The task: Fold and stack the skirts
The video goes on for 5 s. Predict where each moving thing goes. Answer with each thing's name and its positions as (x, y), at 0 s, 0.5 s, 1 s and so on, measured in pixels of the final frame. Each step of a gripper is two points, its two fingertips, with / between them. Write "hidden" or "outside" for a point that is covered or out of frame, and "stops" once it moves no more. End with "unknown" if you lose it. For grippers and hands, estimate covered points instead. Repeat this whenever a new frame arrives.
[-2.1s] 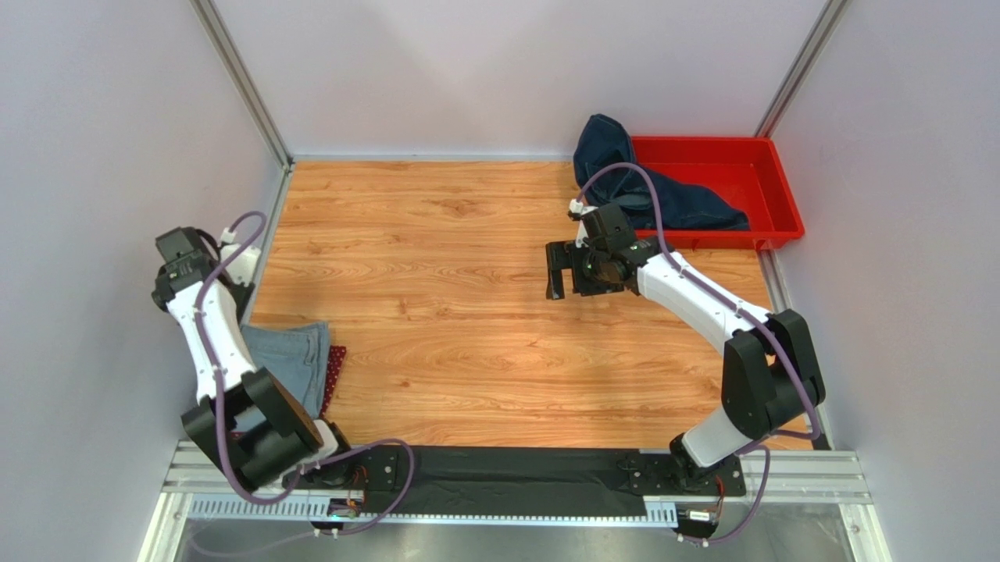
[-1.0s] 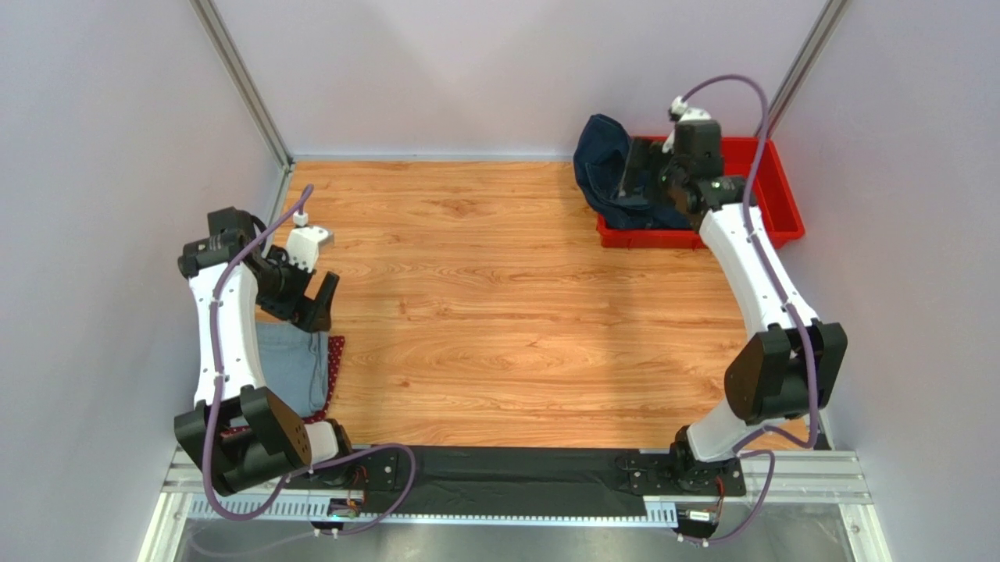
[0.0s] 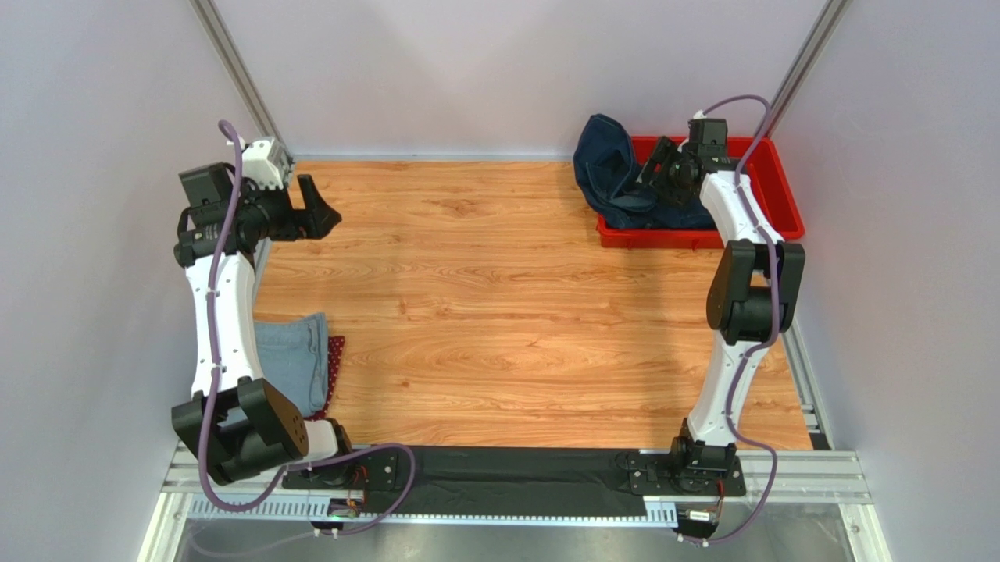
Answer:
dark blue denim skirt: (644, 187) (646, 181) (564, 205) (423, 253) (483, 268) (486, 269) (486, 269) (486, 262) (480, 255) (463, 268) (453, 273)
left gripper: (319, 239)/(341, 217) (316, 248)/(337, 221) (314, 255)/(335, 226) (313, 261)/(330, 231) (337, 270)/(361, 255) (442, 348)/(467, 342) (497, 362)/(527, 363) (508, 308)/(518, 307) (461, 225)/(468, 221) (356, 273)/(362, 267) (345, 310)/(352, 304)
right gripper: (639, 184)/(661, 200) (658, 150)/(668, 158) (606, 123)/(612, 130) (495, 122)/(501, 130) (468, 168)/(495, 170) (552, 252)/(577, 251) (578, 282)/(606, 285) (581, 283)/(609, 286) (582, 280)/(611, 284) (555, 294)/(581, 299) (507, 326)/(525, 333)

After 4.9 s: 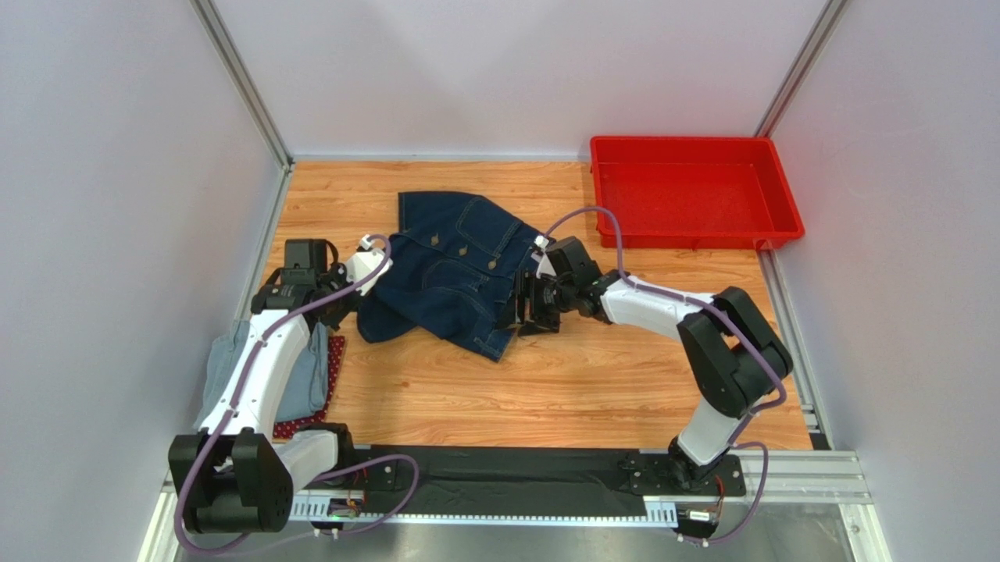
dark blue denim skirt: (453, 273) (453, 272) (459, 256) (637, 294) (548, 283) (479, 333) (438, 361) (437, 359) (437, 359) (446, 346) (462, 254)
left gripper: (347, 311)/(353, 304) (341, 307)/(348, 301) (324, 241)/(330, 233) (301, 274)/(314, 242) (357, 296)/(388, 270) (368, 337)/(395, 318) (374, 379)/(400, 365) (372, 410)/(397, 393) (373, 415)/(388, 403) (359, 363)/(367, 357) (318, 264)/(325, 256)
right gripper: (508, 326)/(528, 334) (504, 326)/(514, 332) (555, 237)/(561, 243) (591, 197)/(598, 203) (499, 202)/(505, 210) (521, 272)/(529, 274) (538, 311)/(545, 311) (543, 310)/(551, 310) (544, 311)/(552, 311) (551, 292)/(559, 294) (568, 212)/(574, 219)

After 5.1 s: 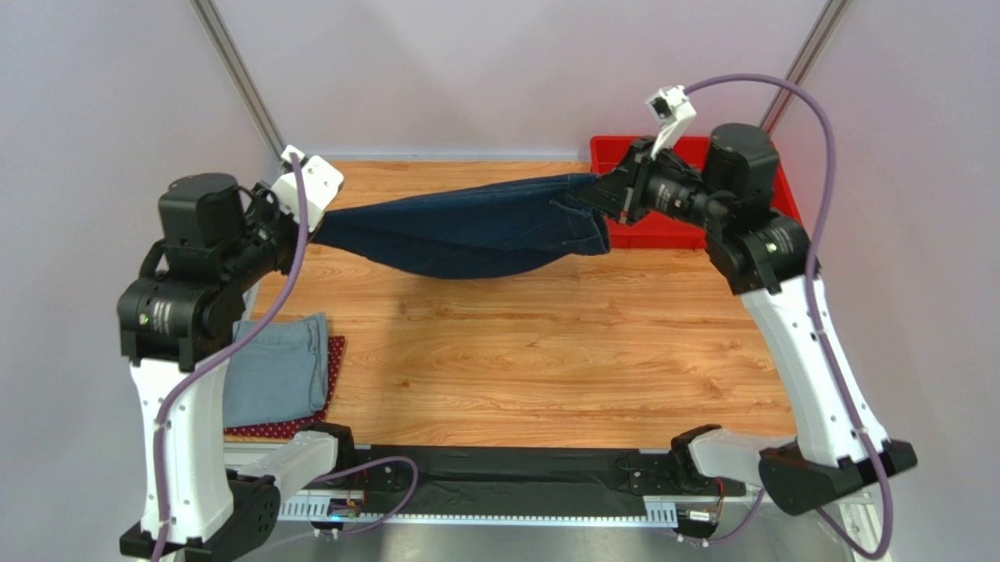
dark blue denim skirt: (466, 228) (463, 220) (462, 160) (469, 294) (470, 312) (470, 312) (472, 317) (448, 308) (454, 279) (461, 265) (469, 262)
left gripper: (308, 239)/(314, 231) (324, 164)/(332, 156) (343, 159)/(351, 151) (347, 372)/(354, 366) (341, 391)/(349, 383) (339, 390)/(348, 383) (338, 387)/(347, 380) (357, 293)/(364, 287) (401, 211)/(409, 206) (421, 202)/(429, 196) (430, 212)/(453, 192)
right gripper: (572, 190)/(578, 198) (564, 133)/(570, 141) (564, 146)/(570, 154) (560, 358)/(570, 361) (538, 367)/(560, 380) (524, 407)/(530, 426) (523, 406)/(531, 416) (540, 350)/(549, 353) (555, 300)/(564, 305) (555, 280)/(566, 286) (557, 252)/(575, 267)

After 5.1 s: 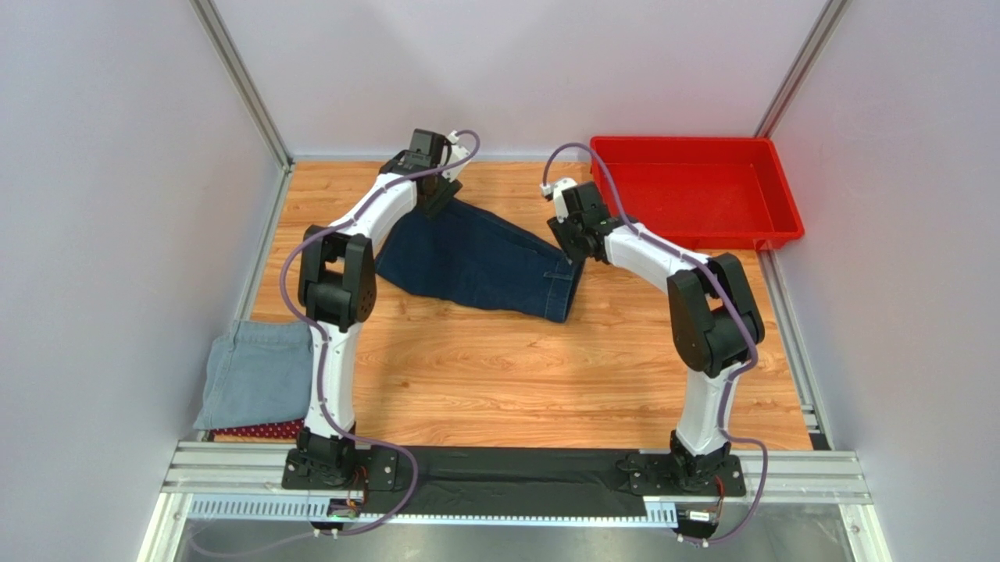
dark blue denim skirt: (472, 261) (470, 260) (467, 259) (463, 318) (462, 320) (462, 320) (462, 320) (462, 320) (462, 320) (462, 319) (456, 311)
left gripper: (433, 215)/(459, 190) (399, 237)/(423, 223) (378, 263)/(397, 266) (375, 356)/(394, 361) (371, 334)/(386, 339) (366, 298)/(379, 303) (364, 293)/(374, 296) (356, 296)/(369, 297) (361, 299)/(372, 302) (360, 291)/(369, 293) (360, 268)/(369, 267)
right gripper: (558, 244)/(578, 261) (568, 269)/(584, 273) (564, 301)/(577, 302) (581, 344)/(598, 345) (569, 321)/(587, 323) (559, 297)/(575, 299) (557, 281)/(569, 282) (532, 253)/(552, 252) (484, 272)/(502, 272) (465, 268)/(482, 268) (452, 267)/(468, 269)

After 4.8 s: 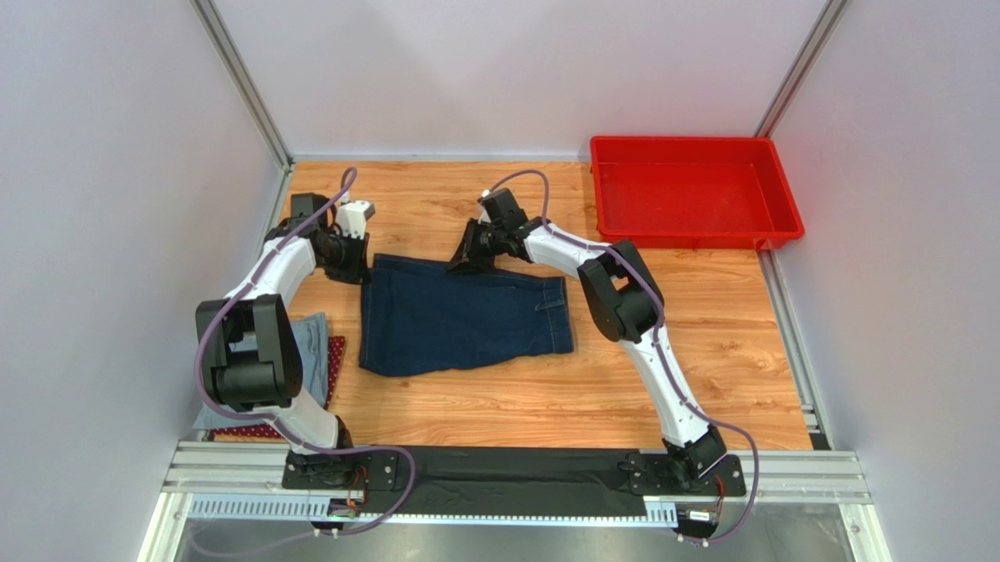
dark blue denim skirt: (459, 315) (448, 301) (455, 303) (455, 303) (455, 303) (455, 300) (465, 284) (477, 274) stops
left gripper: (358, 281)/(367, 281) (366, 239)/(373, 235) (375, 259)/(383, 260) (375, 255)/(384, 253) (375, 252)/(384, 251) (371, 246)/(381, 243) (381, 230)/(390, 227) (390, 236)/(408, 227) (380, 264)/(397, 263) (385, 290)/(401, 292) (384, 300)/(398, 305)
right gripper: (450, 270)/(466, 272) (456, 259)/(472, 264) (470, 256)/(489, 259) (520, 273)/(542, 273) (546, 293)/(566, 293) (554, 291)/(566, 291) (565, 277)/(574, 277) (567, 264)/(585, 264) (573, 276)/(590, 277) (560, 300)/(575, 301) (566, 298)/(583, 299)

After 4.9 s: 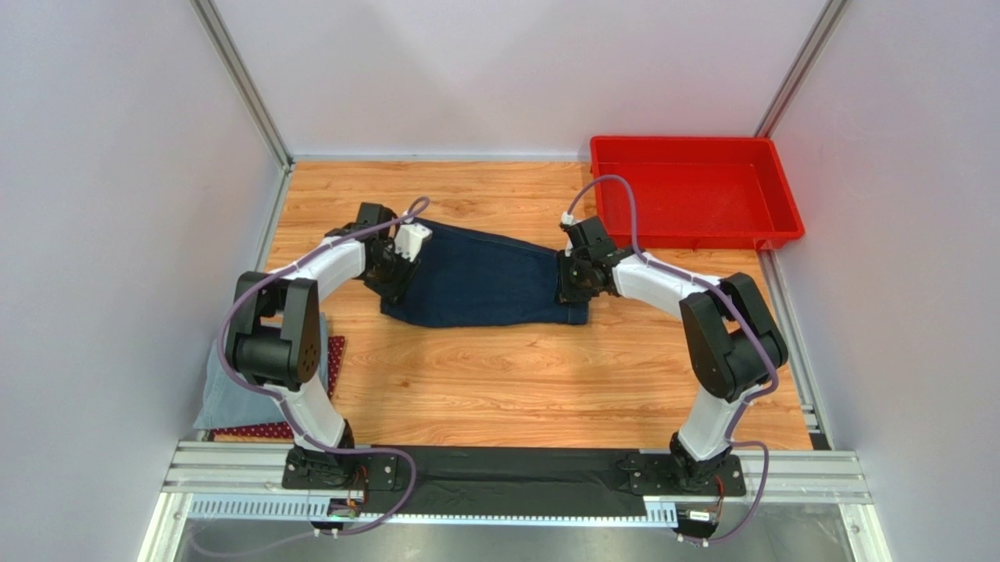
dark blue denim skirt: (478, 278) (483, 281) (483, 283) (486, 286) (511, 295) (532, 291) (520, 297) (509, 300) (505, 298) (498, 299) (484, 304)
left gripper: (384, 297)/(398, 301) (381, 311)/(398, 318) (381, 315)/(395, 323) (399, 293)/(419, 297) (474, 302)/(500, 292) (452, 300)/(469, 301) (448, 303)/(461, 308) (445, 302)/(457, 308) (425, 282)/(444, 289) (428, 283)/(448, 289) (436, 290)/(450, 297)
right gripper: (561, 301)/(575, 301) (583, 287)/(606, 294) (575, 286)/(596, 297) (577, 286)/(589, 292) (595, 273)/(605, 277) (604, 261)/(613, 263) (545, 270)/(554, 272) (503, 283)/(519, 283) (509, 282)/(531, 282) (526, 303)/(546, 303) (522, 331)/(539, 331)

